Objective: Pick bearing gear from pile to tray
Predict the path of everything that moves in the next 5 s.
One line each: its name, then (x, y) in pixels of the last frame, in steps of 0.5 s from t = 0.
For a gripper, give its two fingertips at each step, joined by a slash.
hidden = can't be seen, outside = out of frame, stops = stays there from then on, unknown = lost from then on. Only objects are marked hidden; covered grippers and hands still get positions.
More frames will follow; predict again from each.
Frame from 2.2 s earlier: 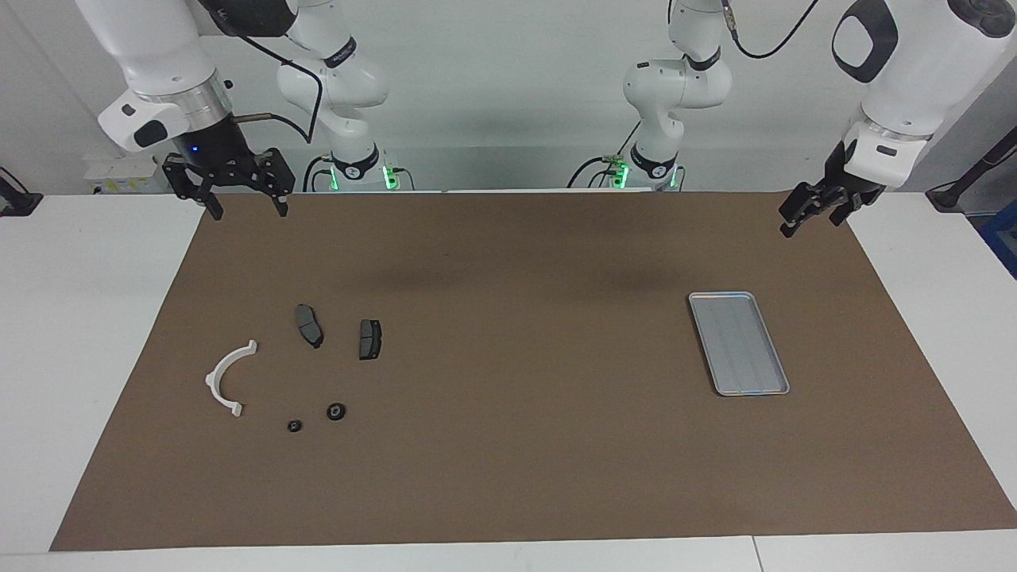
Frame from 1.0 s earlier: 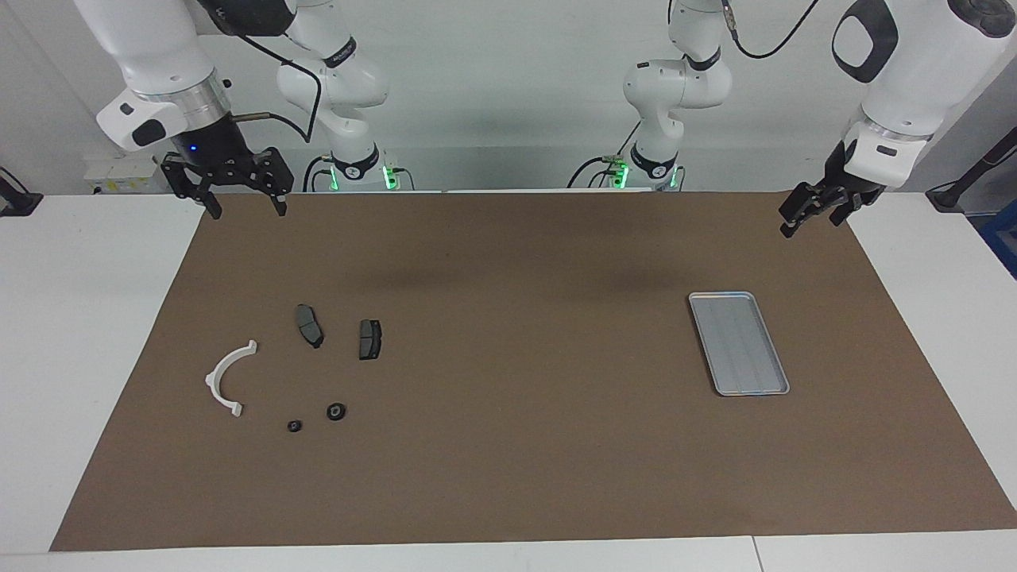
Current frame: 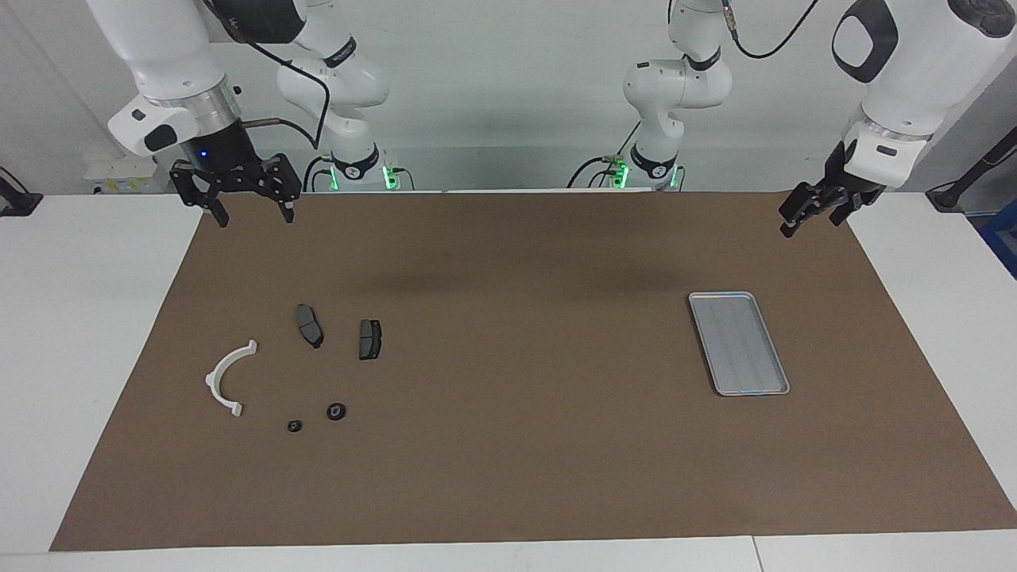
larger black bearing gear: (335, 411) (335, 411) (335, 411) (335, 411) (335, 411) (335, 411) (335, 411) (337, 393) (422, 335) (541, 270) (579, 285)
robot's right gripper: (235, 241)/(294, 237) (277, 328)/(330, 322) (296, 379)/(344, 374) (315, 408)/(362, 403) (309, 417)/(356, 414) (313, 415)/(355, 414) (324, 416)/(342, 416) (321, 407)/(340, 407) (393, 323)/(412, 325) (531, 264)/(549, 271) (575, 303)/(591, 309)

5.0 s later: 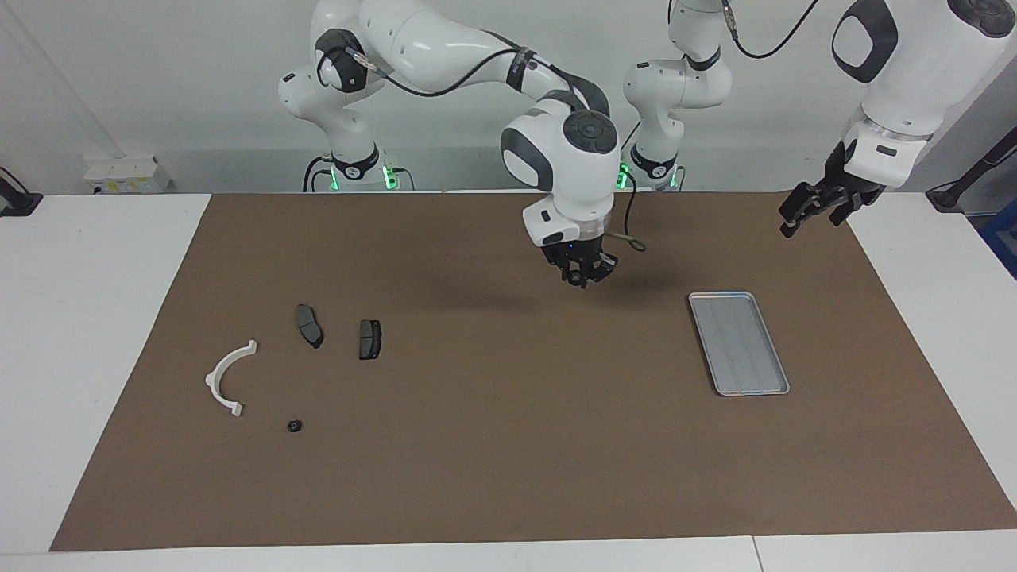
larger black bearing gear: (580, 281) (572, 329) (566, 328) (561, 327) (561, 327) (561, 327) (561, 327) (561, 327) (561, 327) (561, 327) (593, 322)
robot's left gripper: (790, 232)/(836, 221) (790, 232)/(836, 221) (789, 231)/(834, 220) (764, 232)/(809, 220) (620, 292)/(660, 274) (560, 339)/(598, 321) (555, 339)/(589, 324) (546, 336)/(575, 322) (550, 338)/(575, 325) (557, 337)/(572, 329) (573, 332)/(586, 325)
robot's right gripper: (575, 298)/(591, 304) (563, 330)/(578, 336) (552, 328)/(571, 336) (469, 322)/(517, 335) (297, 373)/(354, 367) (264, 412)/(318, 403) (267, 427)/(317, 419) (273, 426)/(322, 421) (270, 426)/(318, 423) (276, 427)/(310, 426) (289, 428)/(301, 428)

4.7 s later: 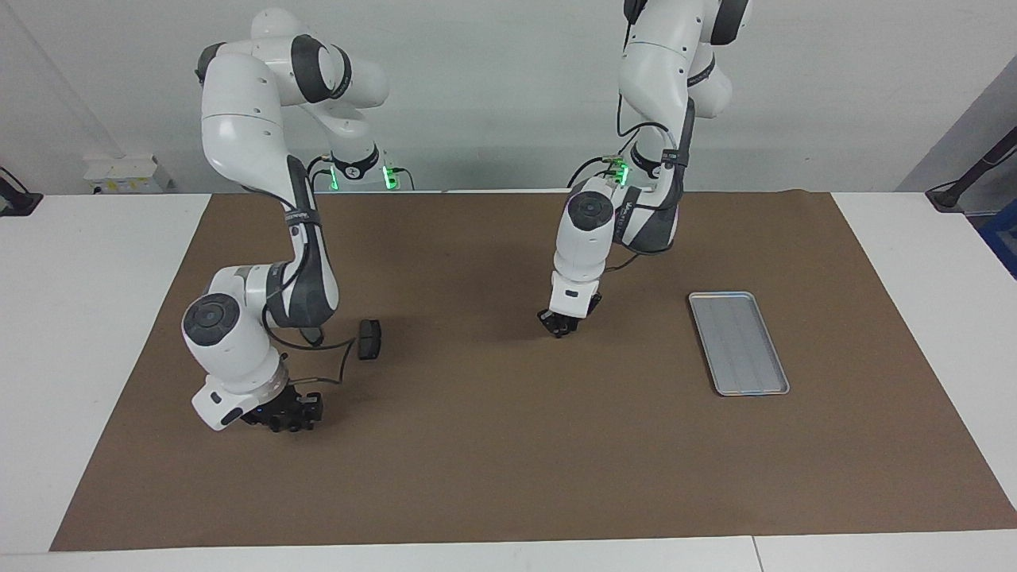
larger black bearing gear: (561, 327) (610, 319) (663, 311) (732, 310) stops
smaller black bearing gear: (294, 426) (294, 426) (310, 410) (437, 303) (552, 283) (568, 312) (562, 327) stops
robot's left gripper: (559, 336)/(571, 330) (608, 325)/(621, 319) (703, 317)/(718, 313) (731, 314)/(745, 312) (724, 314)/(737, 312) (723, 315)/(736, 312) (720, 317)/(735, 315) (717, 317)/(748, 311) (660, 319)/(690, 308) (556, 326)/(582, 314) (549, 338)/(574, 325)
robot's right gripper: (279, 428)/(308, 426) (289, 428)/(301, 428) (301, 392)/(315, 392) (456, 293)/(468, 297) (547, 280)/(557, 285) (562, 312)/(572, 317) (556, 326)/(565, 331) (543, 321)/(561, 331) (486, 315)/(528, 336) (333, 321)/(388, 324) (251, 311)/(311, 308)

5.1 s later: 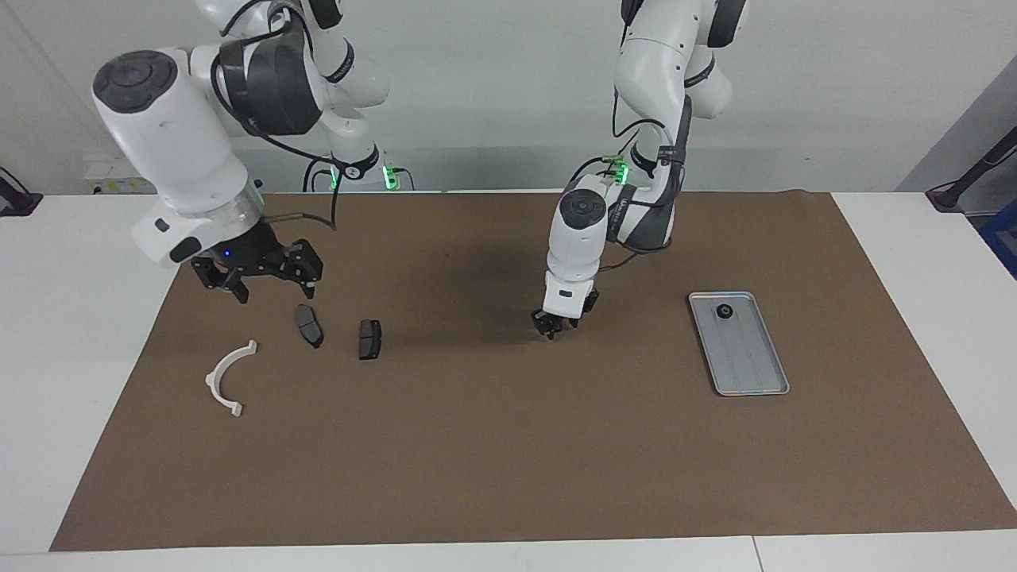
smaller black bearing gear: (556, 327) (556, 327) (555, 328) (552, 329) (628, 336) (721, 343) (737, 347) stops
robot's left gripper: (550, 338)/(572, 327) (551, 339)/(570, 329) (551, 338)/(569, 329) (552, 335)/(562, 329) (616, 340)/(625, 335) (731, 345)/(741, 342) (742, 354)/(751, 351) (737, 355)/(746, 352) (739, 346)/(767, 336) (770, 257)/(812, 243) (768, 235)/(810, 223)
robot's right gripper: (247, 296)/(308, 292) (194, 239)/(260, 235) (210, 234)/(271, 230) (206, 214)/(268, 210) stops

